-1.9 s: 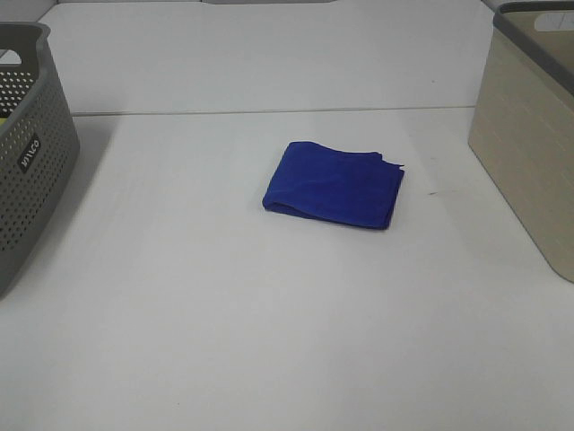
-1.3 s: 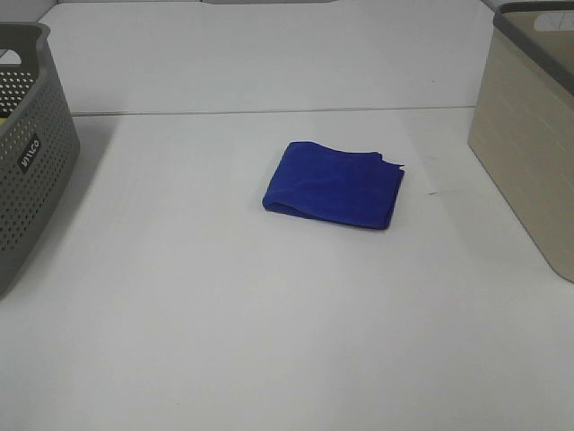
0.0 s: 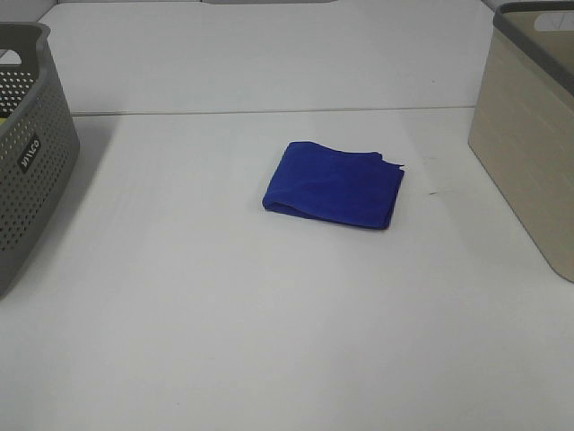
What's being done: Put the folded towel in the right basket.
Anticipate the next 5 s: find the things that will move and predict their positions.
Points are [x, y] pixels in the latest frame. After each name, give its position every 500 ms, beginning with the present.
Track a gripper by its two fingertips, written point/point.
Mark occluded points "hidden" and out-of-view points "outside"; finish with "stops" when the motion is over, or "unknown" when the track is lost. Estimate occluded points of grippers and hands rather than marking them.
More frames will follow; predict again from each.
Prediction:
folded blue towel: [334, 185] [334, 185] [334, 185] [334, 185] [334, 185] [334, 185] [334, 185] [334, 185] [334, 185] [301, 182] [267, 181]
black robot gripper: outside outside outside outside outside outside [360, 90]/[434, 122] [355, 148]/[422, 167] [357, 181]/[422, 197] [328, 177]/[370, 190] [304, 180]/[324, 187]

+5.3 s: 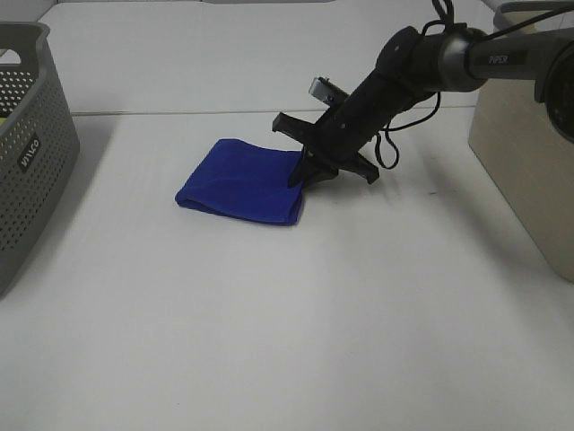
folded blue towel: [244, 182] [309, 111] [384, 29] hidden [558, 13] hidden hidden hidden hidden hidden hidden
black robot gripper: [291, 185]/[297, 187] [283, 86]/[291, 86] outside outside outside outside outside outside outside outside outside

